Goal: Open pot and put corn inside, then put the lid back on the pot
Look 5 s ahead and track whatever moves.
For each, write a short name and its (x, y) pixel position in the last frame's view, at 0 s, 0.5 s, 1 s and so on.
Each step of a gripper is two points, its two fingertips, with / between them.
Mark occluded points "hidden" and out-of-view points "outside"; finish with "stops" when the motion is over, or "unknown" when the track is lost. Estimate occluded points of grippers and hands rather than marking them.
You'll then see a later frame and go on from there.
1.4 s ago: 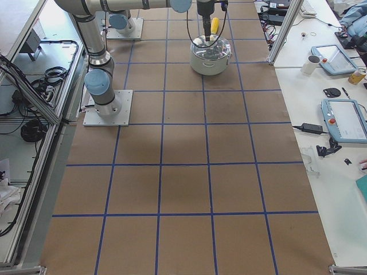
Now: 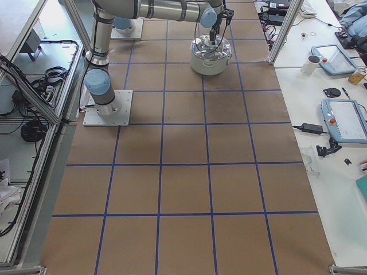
glass pot lid: (210, 47) (210, 47) (210, 47) (210, 46) (209, 45) (210, 48) (210, 56) (212, 70) (211, 75) stops
yellow corn cob: hidden hidden hidden hidden hidden hidden hidden (215, 17) (215, 23) (214, 30) (212, 37)
robot's left gripper: (207, 13)/(219, 14) (208, 19)/(220, 21) (208, 22)/(220, 23) (209, 25)/(220, 26) (210, 27)/(220, 28) (213, 28)/(217, 29) (213, 20)/(217, 20) (213, 15)/(218, 15) (215, 19)/(220, 18) (214, 34)/(219, 33) (211, 43)/(216, 43)
robot's right gripper: (218, 35)/(214, 45) (217, 37)/(213, 46) (215, 39)/(213, 45) (214, 40)/(212, 45) (212, 38)/(211, 43) (213, 36)/(212, 41) (214, 47)/(214, 53) (215, 60)/(216, 66) (215, 66)/(217, 73) stops

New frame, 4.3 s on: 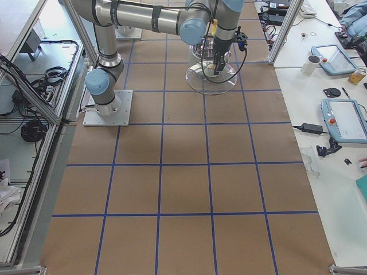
glass pot lid: (211, 78) (211, 77) (211, 76) (211, 74) (212, 69) (213, 64) (213, 55) (213, 46) (212, 40) (211, 43) (211, 44)
yellow corn cob: (215, 27) (213, 35) (211, 43) (209, 48) (207, 50) stops
robot's left gripper: (215, 28)/(220, 28) (211, 42)/(217, 42) (210, 46)/(215, 46) (209, 49)/(214, 49) (205, 46)/(219, 46) (209, 32)/(221, 33) (213, 6)/(221, 9) outside outside outside outside
robot's right gripper: (215, 67)/(216, 74) (215, 68)/(216, 74) (215, 66)/(216, 73) (215, 64)/(216, 71) (216, 61)/(217, 68) (216, 54)/(217, 61) (218, 45)/(217, 51) (217, 36)/(215, 42) (216, 34)/(213, 39) (215, 38)/(213, 43) (215, 39)/(213, 44)

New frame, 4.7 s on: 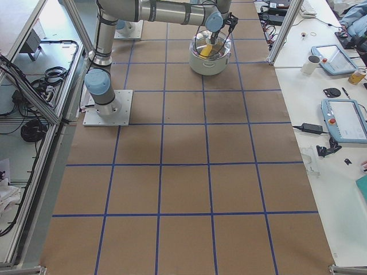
robot's left gripper: outside outside outside outside/(201, 0) outside/(201, 2) stops
robot's right gripper: (215, 39)/(213, 44) (215, 39)/(213, 44) (215, 39)/(212, 44) (214, 39)/(212, 44) (214, 38)/(211, 44) (214, 39)/(211, 44) (214, 39)/(211, 44) (214, 38)/(210, 45) (216, 32)/(211, 43) (211, 29)/(210, 40) (202, 27)/(203, 38)

